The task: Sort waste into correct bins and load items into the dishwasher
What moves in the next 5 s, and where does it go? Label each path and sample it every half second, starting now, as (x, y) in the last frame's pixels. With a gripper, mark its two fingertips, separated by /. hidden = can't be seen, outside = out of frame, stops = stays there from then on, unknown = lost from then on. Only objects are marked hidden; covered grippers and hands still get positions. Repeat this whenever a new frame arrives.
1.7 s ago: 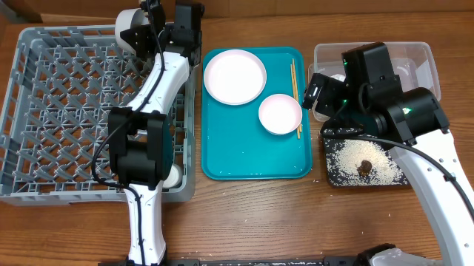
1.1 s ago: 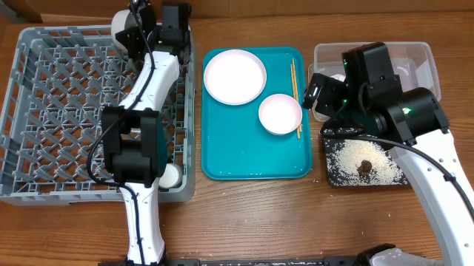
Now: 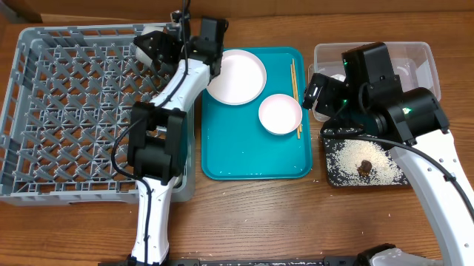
white bowl: (150, 46) (154, 48) (159, 50) stops
pink bowl: (280, 115) (280, 115) (280, 115) (280, 115) (280, 115) (282, 111) (214, 79) (137, 51) (111, 58) (123, 77) (123, 82)
robot's left gripper: (138, 41)/(157, 47) (171, 25)/(197, 33) (235, 59)/(261, 68) (252, 95)/(277, 95) (257, 105)/(269, 105) (264, 105)/(264, 105) (236, 91)/(236, 91) (104, 51)/(104, 51) (104, 58)/(104, 58) (115, 76)/(115, 76) (118, 87)/(118, 87)

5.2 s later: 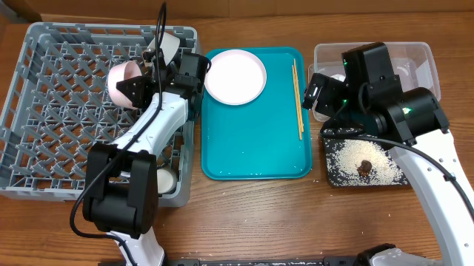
pink bowl: (124, 85) (138, 85) (145, 96) (153, 101) stops
pink plate: (235, 77) (235, 77) (235, 77) (235, 77) (235, 77) (254, 85) (246, 84) (184, 70) (124, 55) (102, 53) (102, 60)
robot's left gripper: (119, 87)/(119, 87) (130, 91)/(136, 92) (141, 90)/(170, 96) (194, 67)/(230, 70) (218, 97)/(246, 83) (232, 103)/(233, 102) (230, 99)/(230, 99) (167, 43)/(168, 43) (86, 39)/(87, 39) (66, 63)/(67, 63) (77, 56)/(77, 56)

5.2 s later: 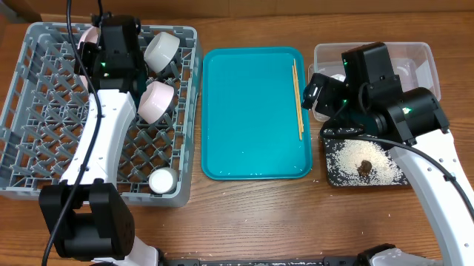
pink plate: (102, 63) (108, 86) hidden (108, 89) stops
wooden chopstick: (299, 95) (299, 95) (299, 95) (299, 95) (299, 95) (299, 95) (299, 95) (299, 95) (298, 96) (286, 99) (260, 98)
wooden chopstick: (297, 102) (297, 102) (297, 102) (297, 102) (297, 102) (297, 102) (297, 102) (297, 102) (295, 102) (282, 103) (253, 103)
robot's left gripper: (78, 56)/(79, 56) (84, 70)/(111, 78) (96, 44)/(139, 51) (214, 65)/(250, 67) (256, 66)/(290, 65) (266, 71)/(300, 71) (269, 82)/(301, 79) (274, 90)/(306, 87) (269, 94)/(300, 93) (263, 98)/(294, 100) (236, 104)/(268, 103)
robot's right gripper: (306, 92)/(344, 106) (306, 92)/(344, 106) (306, 92)/(344, 106) (306, 92)/(344, 106) (303, 80)/(340, 93) (304, 85)/(342, 98) stops

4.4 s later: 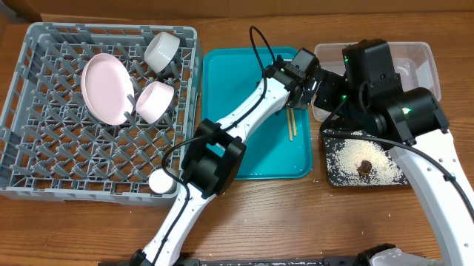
wooden chopstick: (291, 99) (265, 98) (240, 98) (218, 97) (213, 97) stops
wooden chopstick: (287, 103) (259, 103) (230, 102) (212, 102) stops
robot's left gripper: (263, 98)/(295, 100) (245, 104)/(277, 104) (229, 98)/(254, 98) (232, 94)/(254, 95) (210, 77)/(235, 76) (208, 76)/(234, 74) (209, 83)/(234, 82) (215, 94)/(239, 93) (213, 86)/(238, 85) (210, 90)/(235, 89) (211, 92)/(235, 91)

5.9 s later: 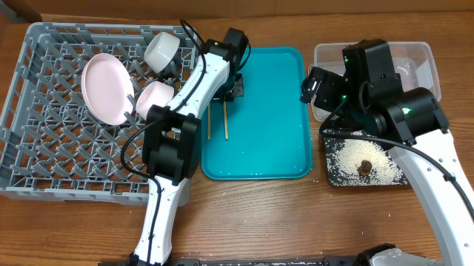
wooden chopstick: (224, 102) (198, 88) (137, 112) (127, 128) (132, 139) (134, 144) stops
robot's left gripper: (224, 98)/(224, 98) (208, 59)/(208, 59) (127, 94)/(127, 94) (123, 123)/(129, 124) (127, 112)/(143, 111) (188, 68)/(208, 69) (207, 90)/(230, 91) (210, 96)/(230, 97) (206, 92)/(229, 93) (207, 98)/(229, 98) (219, 98)/(219, 98)

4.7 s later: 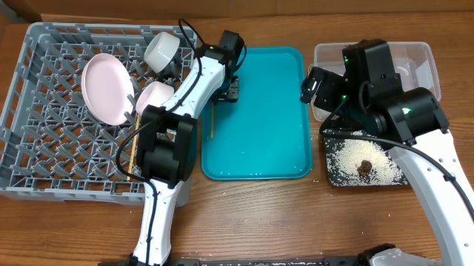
wooden chopstick: (213, 101) (219, 100) (208, 81) (160, 105) (131, 123) (135, 141) stops
robot's left gripper: (212, 98)/(226, 98) (220, 99)/(220, 99) (213, 68)/(213, 68) (156, 100)/(156, 100) (134, 111)/(134, 111) (131, 118)/(145, 117) (118, 68)/(157, 59) (123, 65)/(160, 55) stops
robot's right gripper: (304, 85)/(342, 98) (304, 85)/(342, 98) (304, 85)/(342, 98) (304, 85)/(342, 98) (304, 85)/(342, 98) (304, 85)/(342, 98) (304, 85)/(342, 98) (305, 88)/(342, 101) (360, 68)/(403, 79) (369, 129)/(411, 131) (349, 147)/(386, 144)

